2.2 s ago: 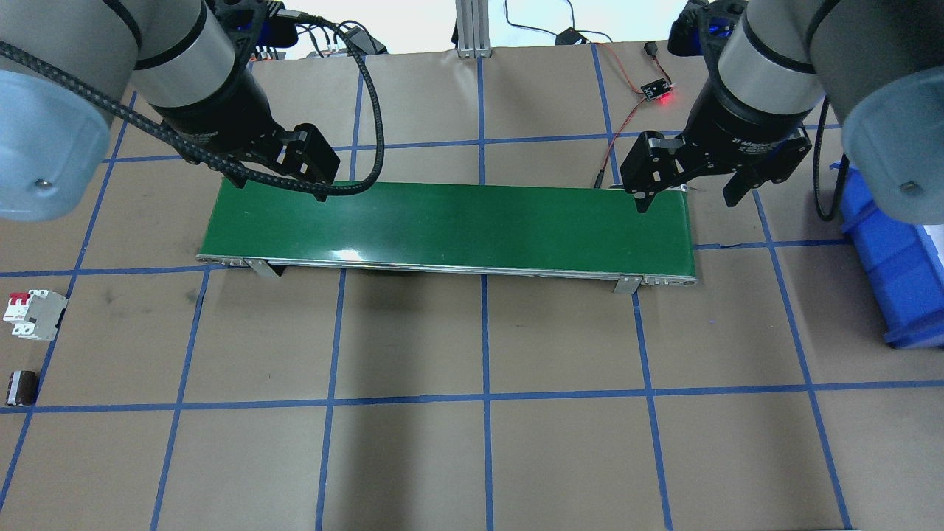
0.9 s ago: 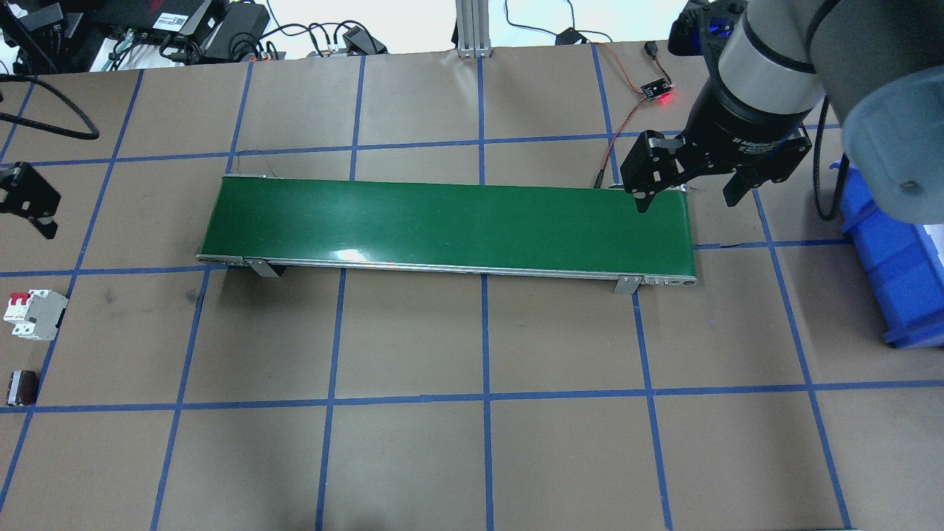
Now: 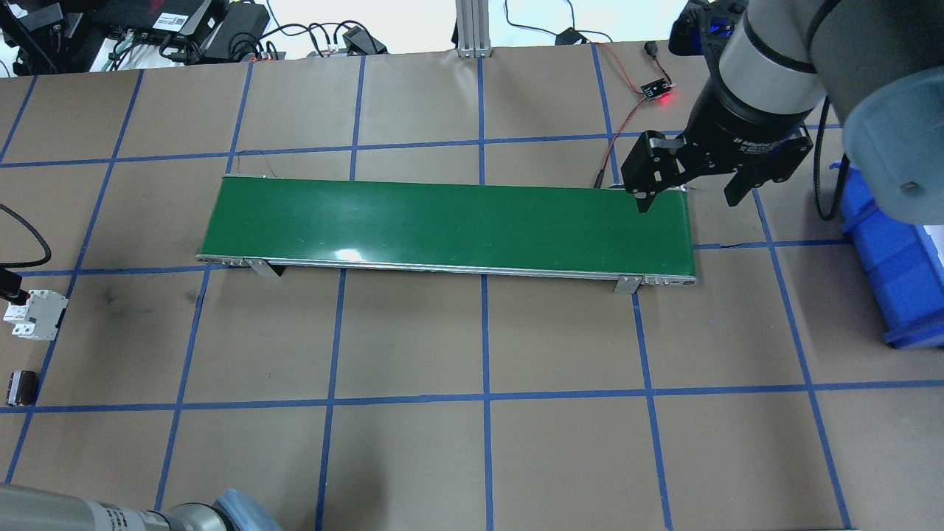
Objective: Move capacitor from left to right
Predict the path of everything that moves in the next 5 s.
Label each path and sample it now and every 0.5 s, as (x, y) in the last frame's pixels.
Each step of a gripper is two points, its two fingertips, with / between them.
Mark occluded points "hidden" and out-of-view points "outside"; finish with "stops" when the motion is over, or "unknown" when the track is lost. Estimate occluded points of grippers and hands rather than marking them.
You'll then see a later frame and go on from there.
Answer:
dark cylindrical capacitor: (21, 388) (21, 388) (21, 388) (21, 388) (21, 388) (21, 388) (15, 386) (9, 377) (41, 325) (125, 256) (220, 232)
robot's left gripper: outside/(18, 297) outside/(29, 334) outside/(44, 356) (14, 371)/(62, 365) (6, 377)/(55, 372) (2, 391)/(36, 388) (9, 390)/(27, 389) outside/(18, 383) (26, 333)/(45, 332) (106, 255)/(126, 256) (203, 231)/(223, 231)

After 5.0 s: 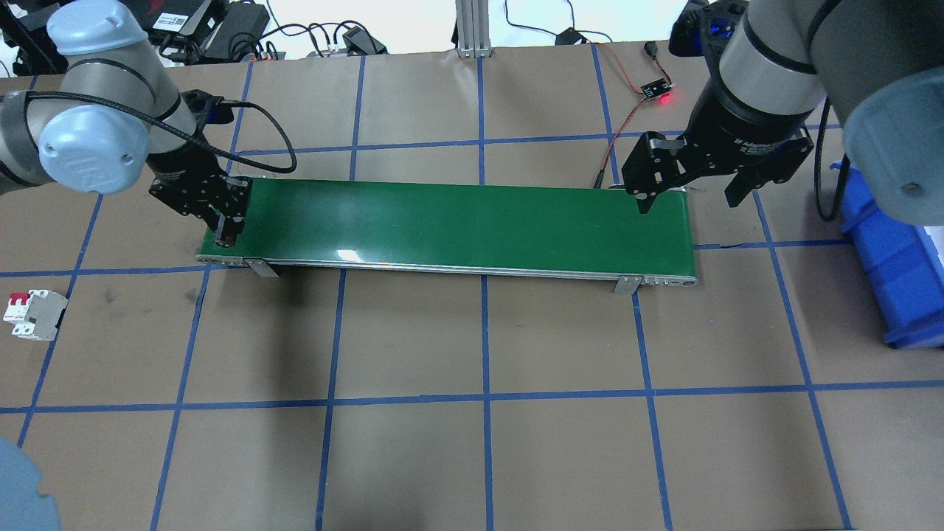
dark cylindrical capacitor: (226, 230) (239, 214) (251, 201) (255, 198) (259, 200) (268, 206) (277, 213) (304, 216) (336, 217) (359, 218) (379, 219)
robot's left gripper: (208, 230)/(228, 231) (242, 215)/(261, 214) (244, 199)/(262, 200) (247, 193)/(265, 194) (249, 195)/(267, 196) (252, 204)/(270, 205) (256, 213)/(275, 213) (261, 193)/(309, 194) (230, 188)/(302, 187) (201, 158)/(285, 158) (194, 158)/(281, 158)
robot's right gripper: (644, 205)/(725, 200) (644, 205)/(726, 200) (645, 206)/(726, 201) (646, 205)/(727, 199) (646, 204)/(727, 198) (646, 204)/(728, 198) (646, 204)/(727, 198) (641, 200)/(721, 195) (623, 185)/(694, 180) (609, 204)/(673, 202) (591, 212)/(650, 212)

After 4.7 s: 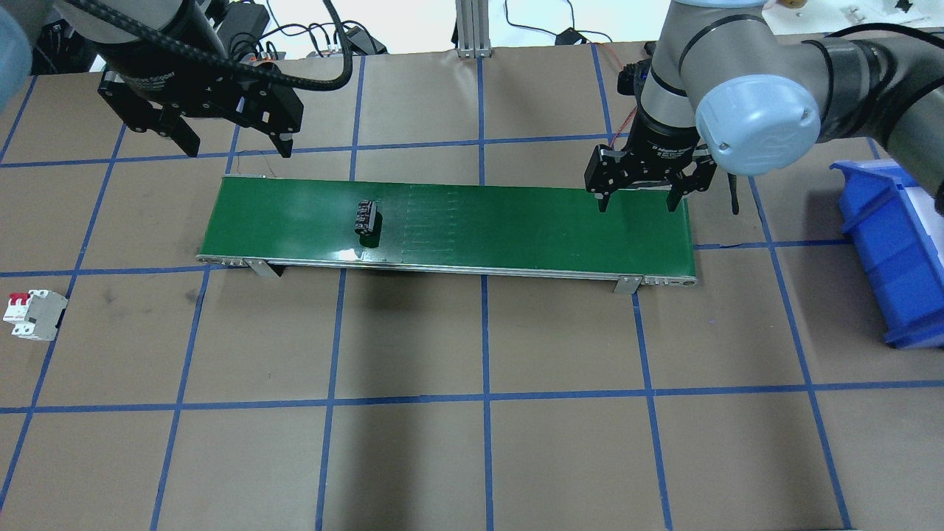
dark cylindrical capacitor: (366, 218) (386, 219) (407, 220) (433, 221) (459, 221) (484, 222) (509, 224) (534, 224) (561, 225) (589, 227) (630, 216)
robot's left gripper: (199, 151)/(284, 151) (195, 160)/(282, 160) (223, 164)/(307, 159) (224, 164)/(308, 159) (225, 166)/(309, 161) stops
robot's right gripper: (606, 206)/(670, 205) (583, 215)/(640, 215) (591, 218)/(642, 219) (598, 220)/(648, 222) (596, 217)/(647, 224) (595, 215)/(645, 222) (578, 214)/(629, 222) (552, 216)/(604, 225) (552, 224)/(601, 231) (572, 231)/(610, 232) (628, 215)/(648, 214)

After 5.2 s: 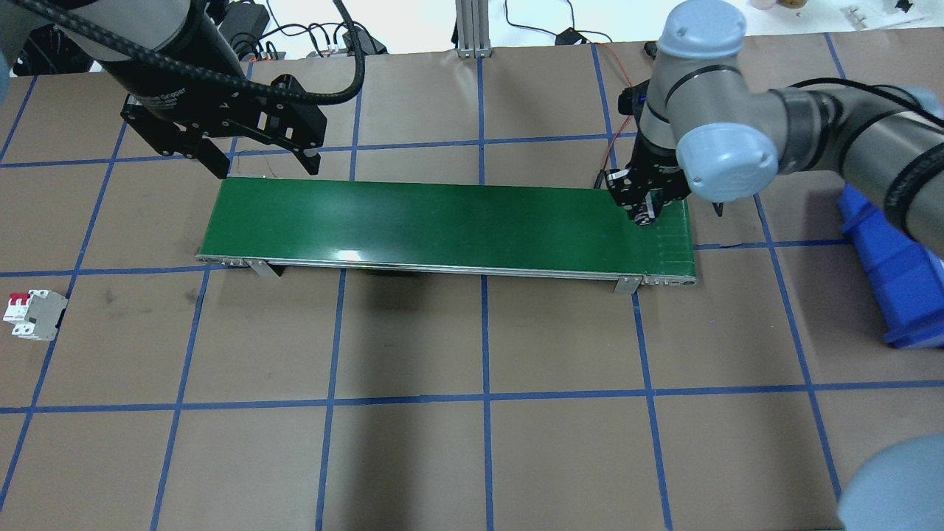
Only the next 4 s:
dark cylindrical capacitor: (645, 211) (837, 179) (898, 192) (941, 211) (941, 233) (941, 246) stops
robot's right gripper: (659, 204)/(680, 202) (815, 183)/(836, 174) outside outside (930, 203)/outside (828, 193)/(891, 163) (669, 204)/(752, 185) (617, 223)/(701, 203) (616, 222)/(700, 201)

